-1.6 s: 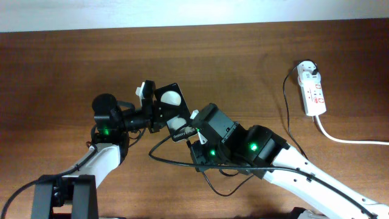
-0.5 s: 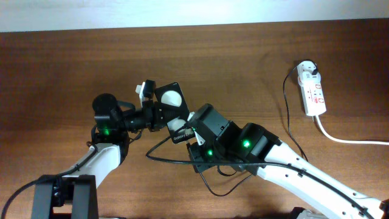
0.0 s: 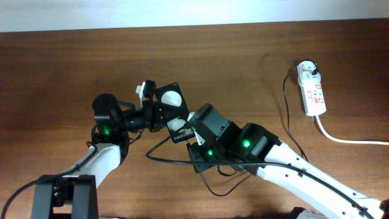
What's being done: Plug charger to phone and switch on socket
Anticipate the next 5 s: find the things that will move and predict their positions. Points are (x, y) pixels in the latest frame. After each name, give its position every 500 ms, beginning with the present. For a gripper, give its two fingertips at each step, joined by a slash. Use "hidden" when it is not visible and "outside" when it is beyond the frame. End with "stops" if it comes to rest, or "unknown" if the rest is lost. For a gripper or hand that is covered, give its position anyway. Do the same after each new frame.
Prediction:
robot's right gripper: (193, 157)/(193, 157) (192, 157)/(192, 157) (193, 156)/(193, 156) (192, 156)/(192, 156) (191, 155)/(191, 155) (195, 155)/(195, 155) (192, 157)/(192, 157) (192, 157)/(192, 157) (191, 157)/(191, 157) (190, 154)/(190, 154) (185, 148)/(185, 148)

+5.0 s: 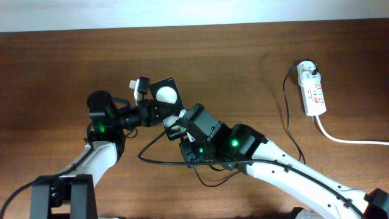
black Galaxy phone: (169, 109) (186, 111) (202, 108) (210, 95) (210, 88) (210, 94) (210, 97) (215, 103) (221, 106) stops
black charger cable: (263, 153) (266, 154) (270, 154) (270, 148) (267, 144) (269, 147) (270, 148) stops
robot's left gripper: (179, 109)/(179, 109) (184, 116)/(184, 116) (212, 107)/(212, 107) (212, 103)/(213, 103) (220, 103)/(221, 103) (215, 94)/(215, 94) (214, 95)/(214, 95) (212, 102)/(218, 102) (207, 101)/(228, 100) (162, 101)/(184, 95) (83, 118)/(119, 113)
robot's right gripper: (185, 148)/(185, 148) (210, 133)/(238, 121) (282, 162)/(317, 144) stops

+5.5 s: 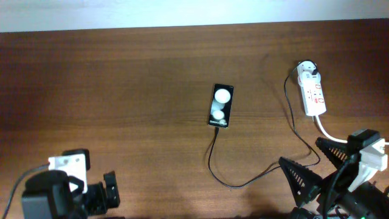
robot's left gripper: (73, 178)/(114, 172) (66, 199)/(109, 193) (62, 215)/(107, 209) outside outside stops
robot's right gripper: (281, 158)/(316, 140) (286, 141)/(320, 122) (240, 115)/(273, 105) (247, 101)/(247, 101) (340, 108)/(341, 108) (357, 64)/(357, 64) (372, 34)/(372, 34) outside (369, 50)/(370, 51) (342, 82)/(343, 83) (320, 81)/(320, 82)

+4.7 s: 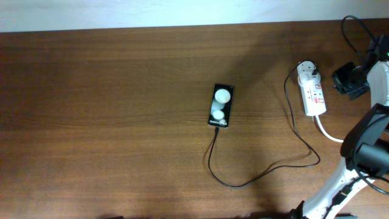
robot's right gripper: (335, 86)/(335, 87) (321, 82)/(321, 83) (319, 85)/(319, 86) (317, 94)/(317, 94) (334, 108)/(334, 108) (339, 130)/(354, 144) (322, 157)/(357, 178) (274, 175)/(304, 175) (252, 145)/(280, 127) (265, 134)/(295, 130) (267, 134)/(300, 129)

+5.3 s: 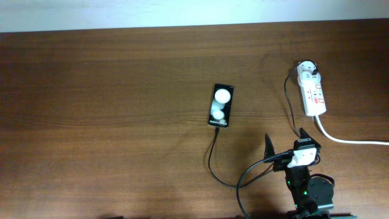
robot's left gripper: outside outside outside (79, 173)/(119, 171) (107, 137)/(139, 140) (97, 140)/(129, 137) stops

